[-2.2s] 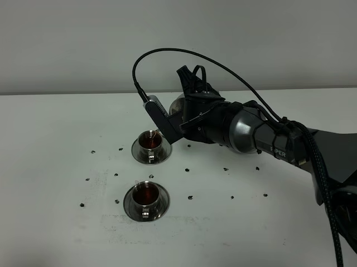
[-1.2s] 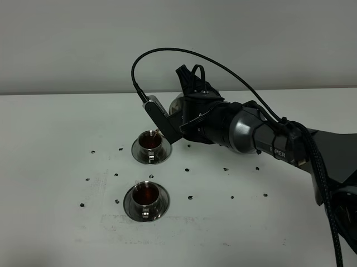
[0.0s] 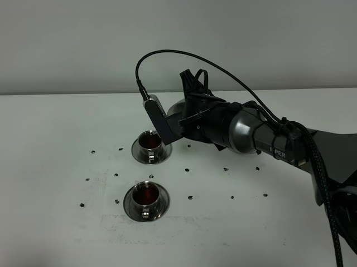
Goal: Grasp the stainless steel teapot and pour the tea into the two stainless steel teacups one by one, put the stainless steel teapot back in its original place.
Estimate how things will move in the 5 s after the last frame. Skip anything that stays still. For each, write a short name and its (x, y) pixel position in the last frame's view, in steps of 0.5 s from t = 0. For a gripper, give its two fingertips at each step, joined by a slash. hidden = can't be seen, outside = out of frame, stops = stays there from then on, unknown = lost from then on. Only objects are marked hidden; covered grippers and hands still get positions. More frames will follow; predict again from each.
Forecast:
stainless steel teapot: (185, 118) (189, 121) (195, 120) (207, 111) (220, 103) (234, 106) (247, 117) (250, 122) stops
black robot gripper: (197, 126)/(201, 122) (202, 134)/(208, 132) (209, 139)/(215, 138) (221, 131)/(228, 130) (234, 123)/(241, 122) (247, 125)/(254, 124) (257, 134)/(264, 133) (260, 137)/(266, 136) (260, 137)/(267, 136) (256, 131)/(268, 130) (253, 125)/(269, 125)

